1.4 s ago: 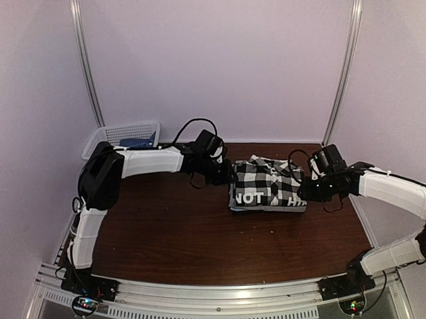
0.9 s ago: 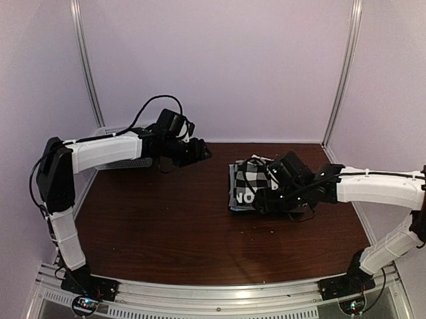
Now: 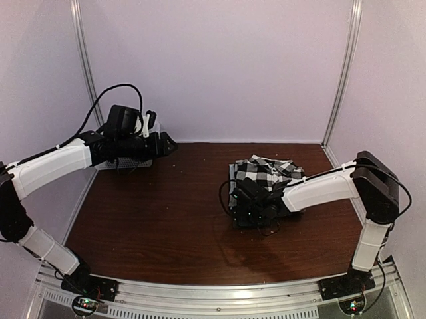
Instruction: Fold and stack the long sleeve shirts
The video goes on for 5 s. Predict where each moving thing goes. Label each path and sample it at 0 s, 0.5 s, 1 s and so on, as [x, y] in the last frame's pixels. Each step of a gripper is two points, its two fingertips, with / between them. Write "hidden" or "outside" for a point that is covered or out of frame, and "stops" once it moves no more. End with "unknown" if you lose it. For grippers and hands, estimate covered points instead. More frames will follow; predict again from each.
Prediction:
stack of folded shirts with black-and-white plaid top: [268, 185] [274, 175] [283, 162] [288, 153] stops
left gripper: [178, 146]/[177, 148] [177, 147]/[177, 150] [179, 151]/[178, 154] [180, 148]/[180, 150] [180, 144]/[180, 146] [182, 144]/[181, 147] [188, 152]/[187, 155] [191, 158]/[190, 161] [188, 159]/[187, 161] stops
right gripper: [234, 210]/[236, 215] [245, 195]/[246, 199] [258, 176]/[259, 180] [265, 165]/[266, 169] [264, 163]/[266, 167] [260, 155]/[260, 159] [260, 152]/[261, 155] [264, 152]/[265, 155] [271, 152]/[271, 155] stops

